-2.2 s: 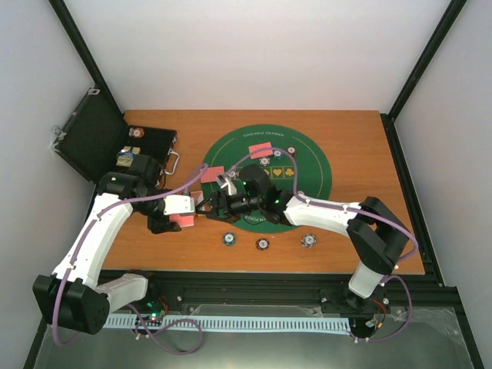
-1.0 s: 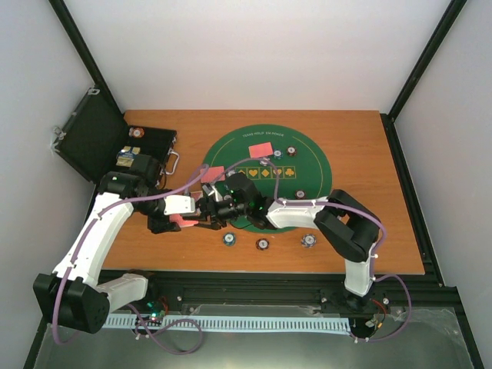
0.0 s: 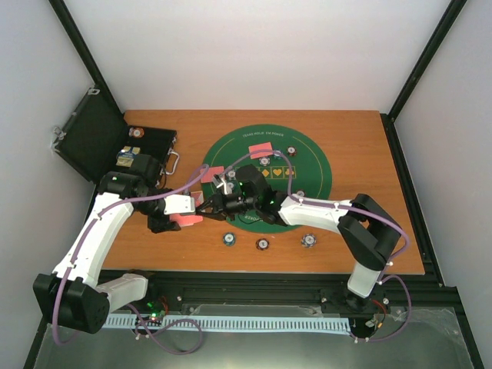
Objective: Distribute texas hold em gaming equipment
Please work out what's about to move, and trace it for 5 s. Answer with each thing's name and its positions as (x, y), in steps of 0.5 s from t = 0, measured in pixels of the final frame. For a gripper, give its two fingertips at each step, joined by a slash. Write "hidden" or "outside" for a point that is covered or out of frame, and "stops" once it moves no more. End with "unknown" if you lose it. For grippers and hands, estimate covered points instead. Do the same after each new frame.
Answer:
red-backed playing card: (190, 217) (210, 193) (220, 176) (215, 173) stops
red-backed playing card: (181, 219) (181, 219) (181, 219) (181, 219) (181, 219) (181, 218) (181, 218) (182, 218) (185, 218) (189, 216) (193, 213)
robot's right gripper: (195, 212)/(195, 212) (217, 198)/(217, 198) (225, 170)/(225, 170) (221, 166)/(227, 170) (228, 174)/(240, 181) (199, 213)/(210, 219) (183, 215)/(192, 221) (172, 217)/(180, 223) (184, 215)/(189, 220) (193, 210)/(194, 212) (201, 209)/(201, 209)

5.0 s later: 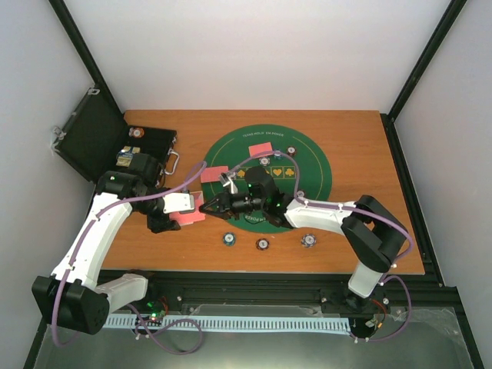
red-backed playing card: (192, 214) (220, 183) (261, 147) stops
red-backed playing card: (181, 218) (181, 218) (181, 218) (181, 218) (181, 218) (181, 218) (181, 218) (181, 218) (184, 217) (189, 216) (200, 213)
robot's right gripper: (200, 209)/(200, 209) (237, 175)/(237, 176) (268, 144)/(268, 144) (271, 135)/(278, 141) (246, 168)/(260, 177) (200, 212)/(211, 218) (185, 216)/(194, 222) (174, 217)/(182, 223) (184, 216)/(190, 221) (192, 214)/(194, 215) (202, 213)/(202, 213)

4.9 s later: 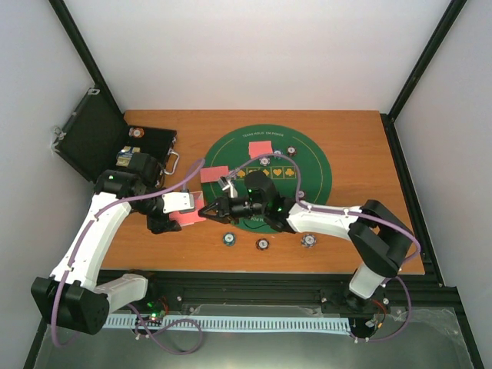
red-backed playing card: (192, 214) (263, 202) (274, 203) (276, 208) (277, 210) hidden hidden hidden hidden (278, 210) (278, 210)
red-backed card with red pips: (181, 218) (181, 218) (181, 218) (181, 218) (181, 217) (181, 217) (183, 217) (187, 216) (197, 214) (203, 210) hidden
robot's right gripper: (199, 213)/(200, 213) (268, 200)/(268, 200) (290, 209)/(291, 209) (294, 198)/(303, 204) (227, 205)/(239, 212) (185, 214)/(195, 219) (172, 215)/(181, 221) (185, 214)/(192, 219) (195, 214)/(197, 216) (210, 203)/(210, 203) (249, 171)/(250, 171)

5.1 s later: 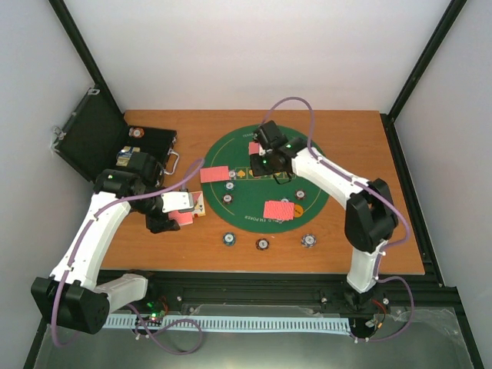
robot's right gripper: (257, 168)/(257, 168) (252, 172)/(252, 172) (248, 174)/(249, 172) (246, 188)/(254, 176) (252, 196)/(260, 185) (255, 187)/(264, 178) (237, 178)/(257, 171) (202, 205)/(218, 210) (184, 210)/(196, 217) (173, 214)/(184, 222) (172, 215)/(181, 222)

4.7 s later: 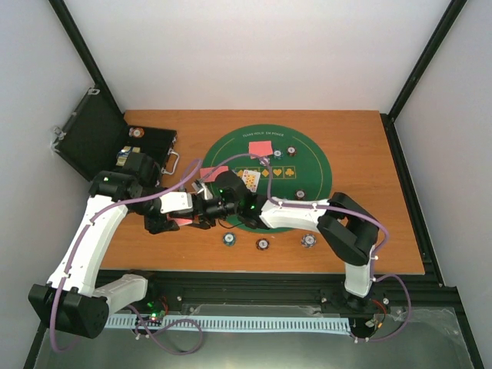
red-backed card with black pips: (180, 218) (181, 218) (186, 218) (187, 217) (188, 216) (199, 205) (246, 165) hidden hidden (262, 181) (262, 181)
robot's right gripper: (170, 215)/(180, 222) (175, 214)/(183, 221) (182, 212)/(189, 217) (189, 211)/(192, 213) (195, 210)/(196, 210) (207, 202)/(207, 203) (253, 161)/(253, 161) (260, 174)/(260, 174) (257, 177)/(258, 176) (250, 189)/(260, 178) (220, 184)/(240, 184)

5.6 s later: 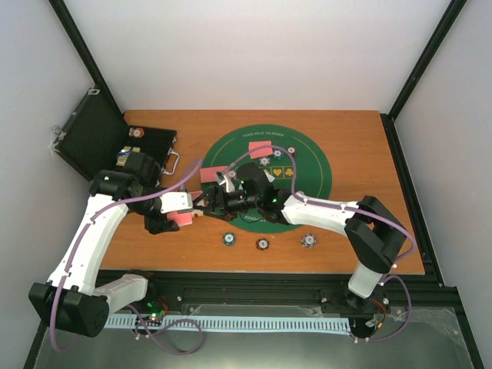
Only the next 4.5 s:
red-backed playing card: (180, 218) (180, 218) (182, 218) (184, 217) (189, 216) (194, 215) (203, 212) (208, 210) hidden hidden
robot's right gripper: (190, 206)/(203, 213) (179, 215)/(189, 222) (172, 215)/(181, 223) (176, 215)/(182, 221) (186, 214)/(187, 216) (191, 213)/(192, 214) (198, 213)/(199, 213) (222, 193)/(223, 194) (266, 164)/(267, 164) (273, 175)/(274, 174)

